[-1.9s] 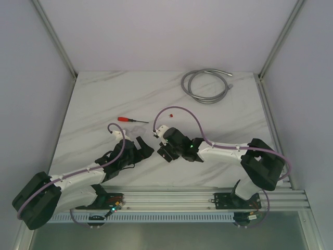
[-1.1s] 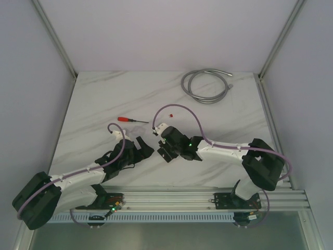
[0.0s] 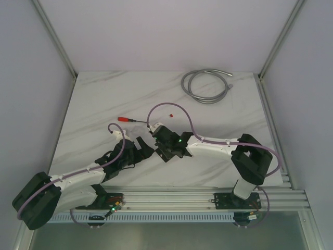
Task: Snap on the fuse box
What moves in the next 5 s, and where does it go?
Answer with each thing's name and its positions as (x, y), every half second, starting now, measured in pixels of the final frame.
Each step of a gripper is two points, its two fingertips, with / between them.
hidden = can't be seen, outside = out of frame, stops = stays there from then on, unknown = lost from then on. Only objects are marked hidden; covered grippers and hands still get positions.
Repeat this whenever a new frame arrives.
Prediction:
robot's left gripper: (141, 155)/(153, 150) (143, 156)/(152, 151) (154, 156)/(156, 154) (154, 156)/(156, 155) (154, 156)/(156, 155) (154, 155)/(156, 154) (151, 156)/(154, 154) (143, 156)/(153, 150) (140, 156)/(152, 149) stops
robot's right gripper: (167, 152)/(167, 152) (164, 153)/(165, 153) (163, 154)/(163, 154) (162, 154)/(162, 154) (163, 155)/(163, 155) (162, 155)/(162, 155) (160, 156)/(162, 154) (172, 141)/(180, 138) (173, 138)/(181, 136) (177, 140)/(182, 139) (174, 139)/(182, 138)

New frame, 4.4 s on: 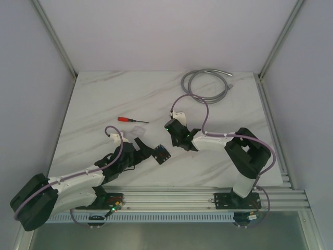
robot's left gripper: (140, 156)/(152, 149) (140, 156)/(152, 149) (140, 156)/(152, 149) (140, 156)/(152, 149) (140, 156)/(152, 149) (140, 156)/(153, 149) (145, 146)/(156, 140) (158, 144)/(165, 141) (164, 142)/(167, 140) (167, 140)/(167, 140) (162, 137)/(162, 137)
robot's right gripper: (176, 140)/(182, 139) (174, 140)/(182, 138) (175, 138)/(182, 137) (176, 139)/(181, 138) (175, 139)/(180, 138) (176, 139)/(179, 138) (177, 143)/(180, 142) (171, 144)/(174, 143) (166, 144)/(169, 142) (165, 144)/(168, 142) (166, 141)/(172, 138)

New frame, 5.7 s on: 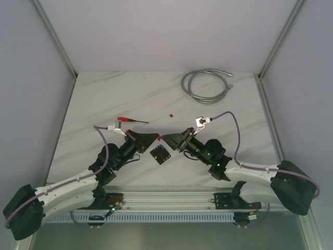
robot's left gripper: (158, 134)/(158, 134) (158, 133)/(158, 133) (158, 132)/(158, 132) (144, 138)/(147, 135) (134, 150)/(146, 144) (134, 155)/(147, 149) stops
robot's right gripper: (162, 136)/(165, 135) (160, 136)/(162, 135) (159, 137)/(159, 136) (156, 137)/(157, 136) (169, 144)/(169, 144) (166, 150)/(167, 150) (164, 152)/(165, 151) stops

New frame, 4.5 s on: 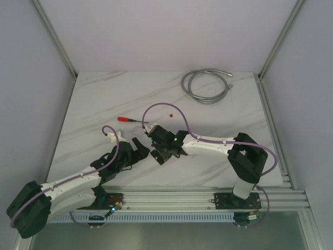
robot's left gripper: (135, 156)/(148, 149) (136, 156)/(149, 149) (136, 156)/(149, 150) (136, 156)/(149, 150) (137, 156)/(150, 150) (142, 157)/(153, 151) (150, 158)/(157, 155) (154, 159)/(158, 157) stops

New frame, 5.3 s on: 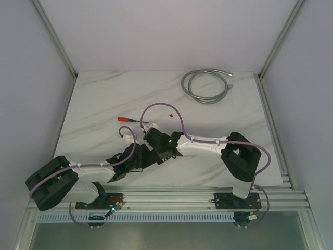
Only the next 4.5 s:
robot's left gripper: (155, 159)/(159, 158) (155, 159)/(159, 157) (154, 158)/(158, 156) (155, 157)/(160, 155) (155, 158)/(160, 156) (152, 156)/(159, 153) (142, 152)/(153, 147) stops
robot's right gripper: (164, 155)/(164, 154) (163, 152)/(164, 152) (168, 156)/(170, 154) (168, 154)/(169, 153) (168, 156)/(168, 156) (170, 144)/(173, 142) (173, 119)/(178, 117) (168, 111)/(173, 109) (171, 115)/(174, 114) (180, 128)/(184, 127)

